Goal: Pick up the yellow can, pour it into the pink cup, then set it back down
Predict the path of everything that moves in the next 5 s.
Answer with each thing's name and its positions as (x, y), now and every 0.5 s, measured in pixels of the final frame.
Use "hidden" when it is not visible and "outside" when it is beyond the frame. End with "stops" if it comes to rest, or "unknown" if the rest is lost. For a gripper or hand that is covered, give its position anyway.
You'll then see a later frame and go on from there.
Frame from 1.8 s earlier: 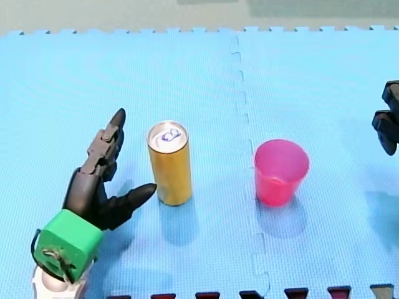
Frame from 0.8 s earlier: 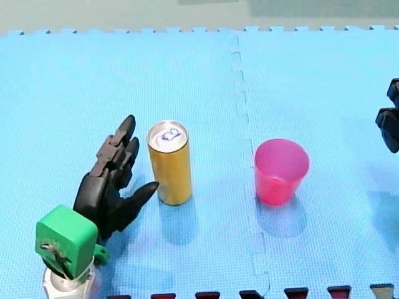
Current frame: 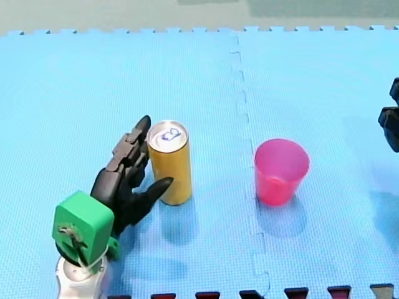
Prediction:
yellow can: (171, 164) (172, 163) (174, 163) (174, 163) (174, 163) (174, 163) (174, 163) (174, 163) (174, 156) (170, 152) (173, 125)
robot's left hand: (158, 156) (169, 154) (177, 154) (178, 155) (168, 149) (171, 142) (179, 146) (182, 147) (187, 144) (183, 145) (179, 143)

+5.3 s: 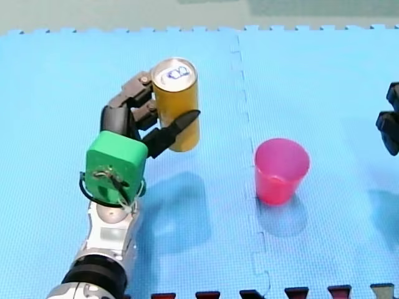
yellow can: (177, 105) (193, 102) (209, 95) (218, 87) (229, 91) (234, 100) (235, 103) (233, 103) (228, 100) (223, 98) (196, 101)
robot's left hand: (187, 107) (202, 99) (219, 98) (226, 89) (245, 93) (247, 106) (240, 101) (238, 101) (235, 100) (231, 94) (195, 83)
robot's right hand: (388, 129) (382, 130) (378, 132) (376, 134) (376, 133) (376, 134) (377, 133) (378, 133) (378, 133) (379, 132) (381, 132)

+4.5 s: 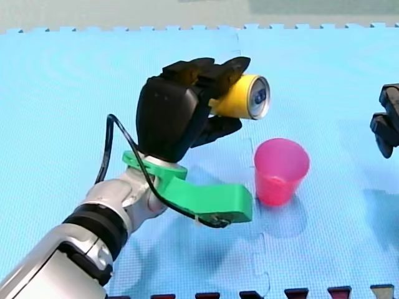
yellow can: (223, 98) (196, 101) (171, 104) (159, 114) (154, 138) (160, 156) (166, 160) (163, 161) (155, 163) stops
robot's left hand: (231, 94) (195, 83) (186, 98) (174, 104) (170, 123) (174, 154) (182, 157) (184, 157) (155, 145) (147, 141) (151, 142)
robot's right hand: (379, 132) (381, 132) (382, 132) (382, 133) (383, 133) (385, 132) (386, 132) stops

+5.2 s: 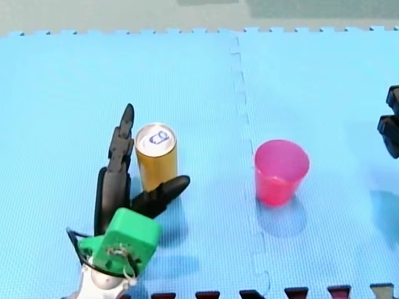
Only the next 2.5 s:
robot's left hand: (155, 146) (151, 149) (138, 147) (114, 140) (123, 146) (136, 151)

